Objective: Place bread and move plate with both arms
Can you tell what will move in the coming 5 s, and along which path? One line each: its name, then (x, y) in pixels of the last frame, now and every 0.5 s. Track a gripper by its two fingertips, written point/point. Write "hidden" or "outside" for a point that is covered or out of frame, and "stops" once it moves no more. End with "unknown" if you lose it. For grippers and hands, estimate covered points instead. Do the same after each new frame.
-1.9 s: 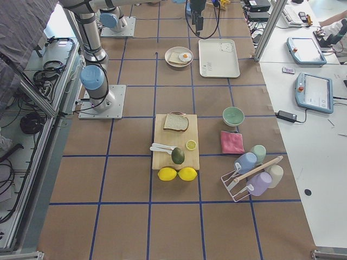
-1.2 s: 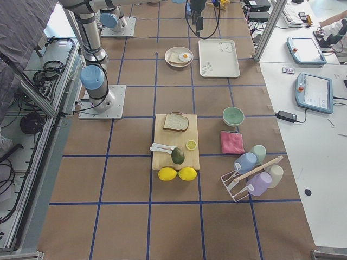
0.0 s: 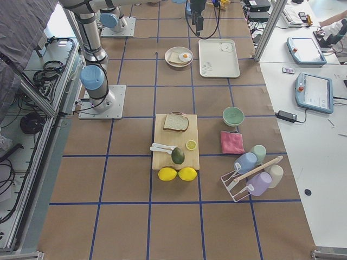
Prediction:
robot's right gripper: (194, 25)/(198, 36) (194, 30)/(197, 40) (193, 34)/(196, 44) (189, 60)/(190, 69) (178, 97)/(175, 107) (180, 110)/(177, 120) (183, 114)/(179, 124) (182, 117)/(178, 127) (184, 117)/(179, 128) (184, 117)/(180, 128) (183, 121)/(180, 127)

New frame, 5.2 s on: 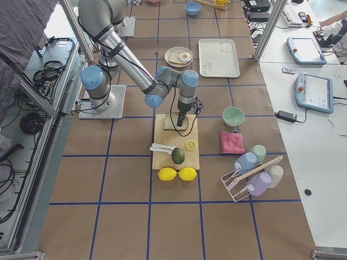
bread slice with brown crust: (176, 122) (178, 115) (180, 108) (183, 85) (187, 58) (184, 50) (181, 52) (179, 54) stops
robot's left gripper: outside outside outside outside outside outside outside outside outside outside (184, 12)/(185, 19)
robot's right gripper: (182, 123)/(181, 125) (180, 121)/(180, 122) (183, 113)/(183, 113) (191, 81)/(191, 81) (192, 57)/(192, 57) (187, 53)/(187, 53) (184, 55)/(184, 55) (183, 57)/(183, 57) (193, 46)/(187, 52) (203, 42)/(198, 50) (199, 31)/(200, 41)

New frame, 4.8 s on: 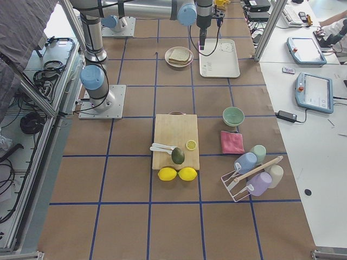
bread slice with brown crust: (179, 55) (179, 55) (179, 55) (179, 55) (179, 54) (181, 52) (186, 49) (193, 46) (205, 44) (212, 47) (215, 52)
round cream plate: (179, 57) (179, 57) (179, 57) (179, 57) (179, 56) (181, 53) (185, 51) (193, 47) (204, 45) (211, 49) (215, 53)
bread slice with fried egg: (179, 57) (179, 57) (179, 57) (179, 57) (179, 56) (181, 54) (186, 51) (193, 48) (205, 46) (212, 50) (215, 54)
robot's left gripper: (185, 4)/(186, 10) (182, 24)/(182, 31) (177, 38)/(177, 44) (177, 43)/(177, 49) (177, 47)/(178, 49) (178, 47)/(178, 47) (182, 43)/(182, 43) (191, 38)/(191, 38) (203, 37)/(203, 37) (210, 42)/(210, 42) (212, 45)/(212, 45)
robot's right gripper: (203, 38)/(202, 48) (195, 22)/(197, 33) (194, 25)/(197, 35) (194, 27)/(197, 36) (193, 24)/(196, 34) (193, 24)/(195, 35) (192, 25)/(193, 35) stops

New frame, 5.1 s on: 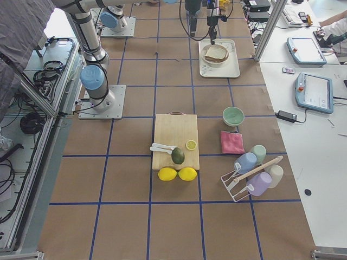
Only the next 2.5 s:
robot's left gripper: (212, 45)/(213, 45) (210, 33)/(213, 36) (196, 11)/(198, 15) outside/(180, 0) outside outside

